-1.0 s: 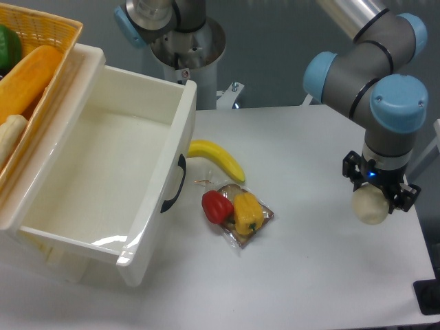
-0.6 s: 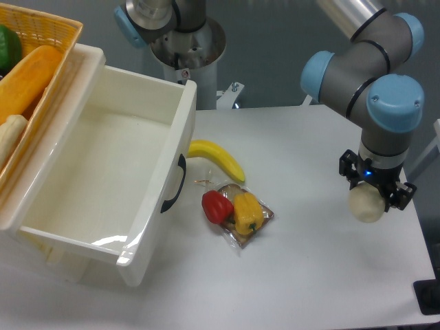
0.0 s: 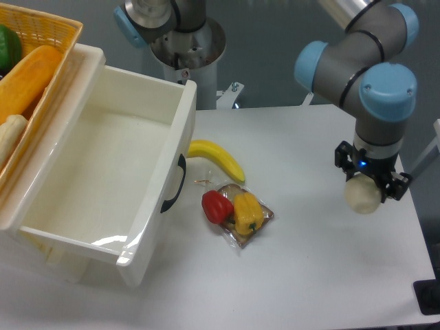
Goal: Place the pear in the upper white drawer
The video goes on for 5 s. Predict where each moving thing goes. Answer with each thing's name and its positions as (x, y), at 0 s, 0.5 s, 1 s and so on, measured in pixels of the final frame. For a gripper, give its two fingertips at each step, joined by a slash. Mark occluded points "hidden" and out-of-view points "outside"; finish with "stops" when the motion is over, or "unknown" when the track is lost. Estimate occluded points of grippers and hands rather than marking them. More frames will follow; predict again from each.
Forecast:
pale cream pear: (363, 194) (337, 188) (302, 186) (272, 174) (226, 158) (181, 146) (142, 144) (126, 153) (122, 163) (127, 170) (138, 177)
gripper: (367, 190)/(367, 190) (340, 185)/(340, 185) (304, 184)/(304, 184) (277, 178)/(277, 178) (233, 153)/(233, 153) (180, 145)/(180, 145) (146, 145)/(146, 145) (136, 153)/(134, 152) (136, 167)/(123, 157) (146, 180)/(120, 156) (142, 179)/(114, 152)

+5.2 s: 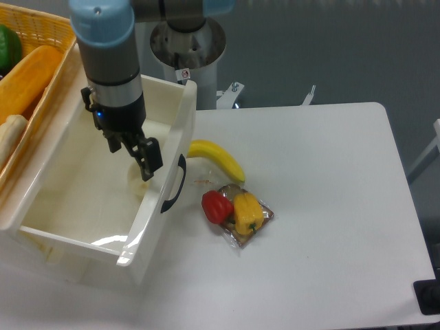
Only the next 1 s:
gripper: (145, 178)/(115, 152) (197, 165)/(159, 145) (288, 169)/(243, 156)

